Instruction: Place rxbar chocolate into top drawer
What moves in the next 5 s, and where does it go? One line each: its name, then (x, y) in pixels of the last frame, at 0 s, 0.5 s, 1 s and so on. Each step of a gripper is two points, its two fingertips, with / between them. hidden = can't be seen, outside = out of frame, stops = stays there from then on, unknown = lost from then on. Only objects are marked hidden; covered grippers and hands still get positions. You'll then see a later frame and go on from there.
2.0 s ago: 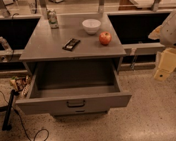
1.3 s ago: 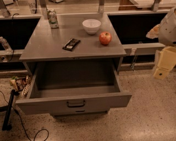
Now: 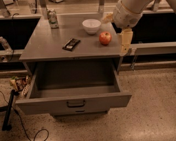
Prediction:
robot gripper: (102, 21)/(122, 55) (97, 24)/(119, 55) (86, 27)/(110, 54) (72, 31)/(100, 51) (67, 32)/(95, 50) (63, 32)/(92, 48) (62, 30)/(92, 44) (60, 29)/(89, 42) (58, 31)/(87, 42) (56, 33)/(85, 42) (55, 35)/(84, 42)

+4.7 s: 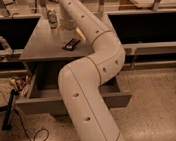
robot gripper: (55, 34)/(84, 42) (55, 35)/(84, 43) (56, 36)/(84, 44) (57, 38)/(83, 45) (60, 40)/(80, 45) (64, 42)/(77, 46) stops

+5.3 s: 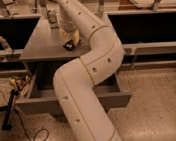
black rxbar chocolate bar: (71, 44) (70, 44) (67, 48) (62, 52) (60, 59) (61, 62) (63, 66) (66, 73) (70, 77) (72, 80) (74, 83)
robot gripper: (65, 41)/(76, 45) (64, 41)/(73, 46) (62, 44)/(69, 50) (59, 48)/(65, 55) (57, 55)/(61, 63) (58, 58)/(62, 66) (59, 62)/(64, 70) (64, 69)/(67, 77) (67, 74)/(70, 82) (70, 76)/(72, 84) (72, 80)/(75, 87)

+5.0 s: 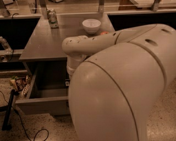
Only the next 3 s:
black rxbar chocolate bar: (74, 83) hidden hidden hidden hidden hidden (76, 87)
robot gripper: (72, 80)/(75, 87) (73, 82)/(76, 90) (73, 80)/(76, 91) (71, 76)/(77, 94) (73, 70)/(77, 89) (75, 64)/(78, 80) (78, 57)/(79, 70)

